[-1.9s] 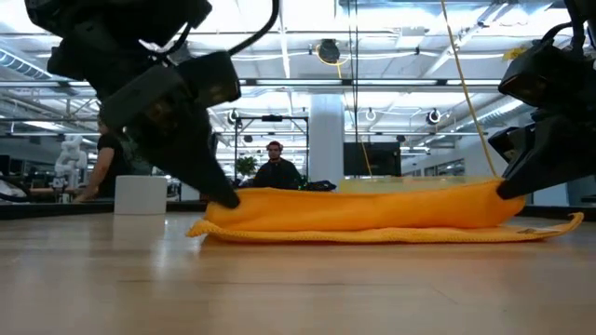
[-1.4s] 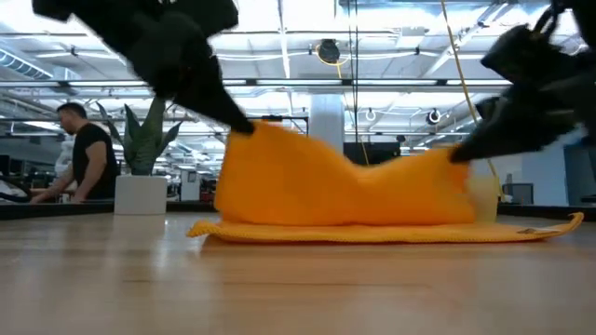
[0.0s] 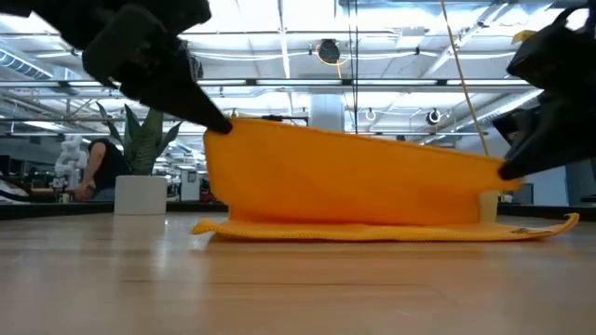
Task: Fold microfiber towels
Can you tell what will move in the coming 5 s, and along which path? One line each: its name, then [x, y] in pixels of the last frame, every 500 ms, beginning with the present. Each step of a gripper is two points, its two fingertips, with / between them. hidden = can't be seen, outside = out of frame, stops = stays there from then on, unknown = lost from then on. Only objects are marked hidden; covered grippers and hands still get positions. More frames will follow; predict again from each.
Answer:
orange microfiber towel: [354, 189] [352, 180] [352, 190] [348, 188] [350, 190] [352, 199] [356, 203] [375, 208] [384, 215] [387, 219] [387, 222]
robot's left gripper: [230, 130]/[230, 130] [253, 114]/[254, 114] [253, 129]/[253, 129] [251, 120]/[251, 121] [263, 125]/[263, 126] [252, 156]/[252, 156] [246, 155]/[246, 155] [243, 164]/[243, 164] [233, 197]/[232, 197] [227, 191]/[227, 192] [219, 197]/[218, 197]
robot's right gripper: [493, 191]/[493, 191] [441, 150]/[441, 150] [422, 153]/[422, 153] [426, 163]/[426, 163] [434, 167]/[434, 167] [431, 174]/[431, 174] [455, 207]/[455, 207] [517, 198]/[517, 198] [556, 246]/[556, 246] [569, 249]/[565, 249] [585, 237]/[576, 237]

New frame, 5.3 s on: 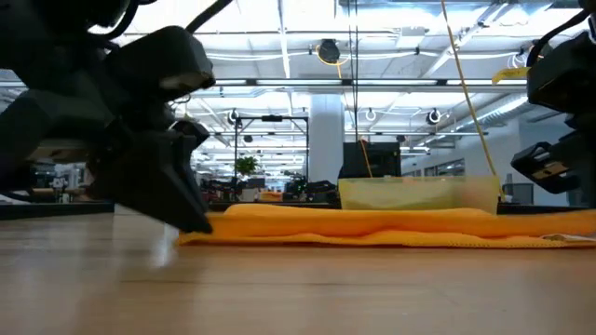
orange microfiber towel: [387, 227] [387, 229] [388, 230] [391, 240] [395, 241] [396, 242] [411, 241] [417, 239] [410, 233] [368, 228] [356, 227]
robot's left gripper: [212, 227]/[209, 229] [218, 178]/[205, 177] [246, 218]/[240, 220] [214, 206]/[199, 203] [225, 165]/[210, 164] [248, 167]/[240, 167] [248, 211]/[249, 215] [261, 186]/[262, 187] [249, 233]/[250, 237] [244, 174]/[244, 178] [210, 181]/[199, 187]
robot's right gripper: outside/[593, 240] outside [517, 233]/[507, 234] [546, 248]/[546, 248] outside [579, 227]/[534, 232] [491, 238]/[483, 238] [477, 235]/[472, 234] [476, 234]/[471, 233] [468, 210]/[460, 208] [551, 217]/[514, 211]

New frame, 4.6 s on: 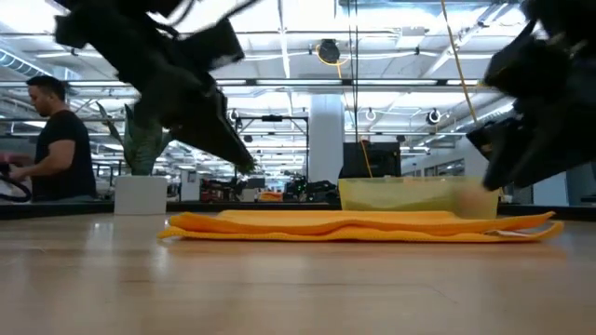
orange microfiber towel: [359, 227] [356, 227] [352, 226] [354, 227] [356, 227] [356, 227] [356, 227] [355, 227] [353, 227] [348, 226] [345, 218]
robot's left gripper: [247, 164]/[245, 166] [210, 180]/[201, 187] [212, 189]/[203, 196] [204, 195]/[192, 202] [208, 220]/[182, 240] [214, 206]/[204, 213] [202, 224]/[192, 233] [201, 230]/[184, 237] [203, 222]/[190, 229] [197, 223]/[196, 223] [228, 180]/[228, 181]
robot's right gripper: [500, 204]/[481, 205] [545, 222]/[509, 214] [523, 247]/[507, 241] [537, 233]/[501, 225] [527, 235]/[507, 230] [534, 234]/[511, 229] [534, 234]/[511, 229] [535, 234]/[511, 229] [535, 234]/[511, 229] [534, 235]/[511, 229] [520, 231]/[490, 224]

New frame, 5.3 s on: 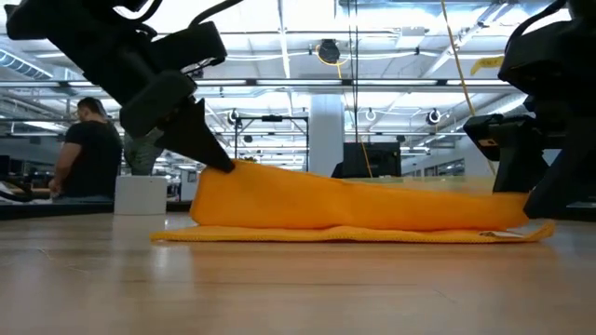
orange microfiber towel: [346, 210] [346, 210] [347, 195] [356, 195] [359, 212] [359, 227] [359, 227] [359, 227] [359, 227] [357, 224] [352, 216]
robot's left gripper: [230, 169]/[230, 169] [229, 172]/[229, 172] [225, 149]/[225, 149] [205, 157]/[205, 157] [189, 191]/[187, 191] [184, 171]/[169, 174] [221, 184]/[218, 189] [201, 177]/[181, 185] [187, 201]/[157, 215] [195, 213]/[189, 216] [220, 176]/[220, 176]
robot's right gripper: [518, 232]/[491, 225] [482, 225]/[478, 224] [469, 170]/[469, 170] [518, 196]/[518, 196] [532, 216]/[527, 215] outside/[543, 219] [470, 194]/[461, 194] [460, 211]/[458, 211] [506, 177]/[487, 179] [569, 195]/[530, 192] [541, 241]/[509, 231]

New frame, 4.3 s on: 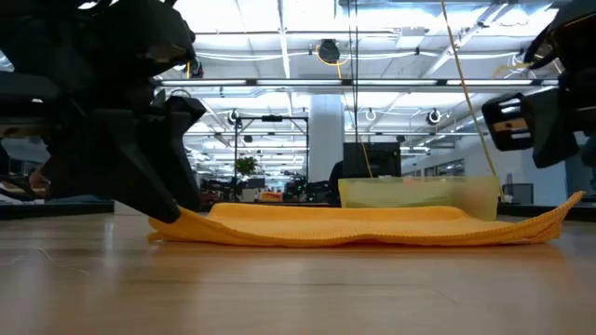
orange microfiber towel: [359, 227] [354, 219] [349, 212] [345, 204] [339, 194] [337, 193] [341, 205] [343, 208] [346, 209] [346, 218] [351, 222]
robot's left gripper: [198, 207]/[175, 218] [220, 178]/[220, 178] [218, 178]/[217, 179] [230, 151]/[230, 151] [240, 126]/[240, 127] [253, 130]/[253, 130] [228, 177]/[228, 177] [216, 172]/[216, 173] [198, 184]/[197, 184] [193, 208]/[190, 211] [171, 209]/[150, 223]
robot's right gripper: [570, 183]/[530, 184] [560, 225]/[522, 218] [528, 227]/[502, 220] [461, 197]/[460, 197] [406, 137]/[406, 137] [409, 152]/[409, 152] [454, 193]/[454, 193] [471, 212]/[471, 212] [487, 208]/[487, 208] [502, 217]/[498, 215] [570, 207]/[516, 206]

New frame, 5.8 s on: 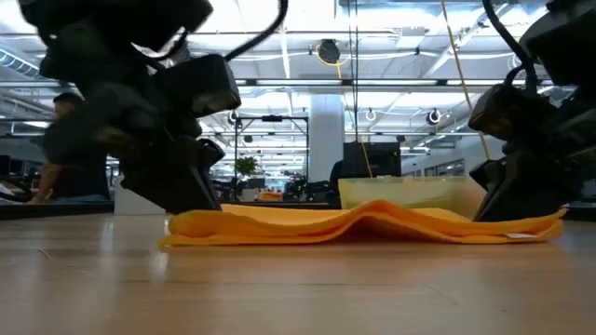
orange microfiber towel: [361, 226] [367, 234] [367, 243] [375, 247] [410, 245] [410, 245] [412, 245] [419, 244] [427, 244] [423, 243] [410, 242]
robot's left gripper: [213, 240]/[211, 240] [265, 111]/[262, 108] [275, 232]/[274, 233] [236, 242]/[235, 243] [324, 160]/[324, 161] [346, 182]/[346, 182] [353, 224]/[353, 224] [313, 217]/[313, 217] [308, 210]/[309, 211] [280, 225]/[280, 225] [293, 165]/[293, 166]
robot's right gripper: [477, 251]/[476, 251] [480, 200]/[480, 200] [509, 249]/[509, 249] [464, 253]/[464, 253] [474, 221]/[474, 221] [484, 224]/[484, 224] [476, 218]/[476, 218] [453, 219]/[453, 219] [406, 224]/[406, 224] [412, 230]/[412, 230] [426, 185]/[426, 185]

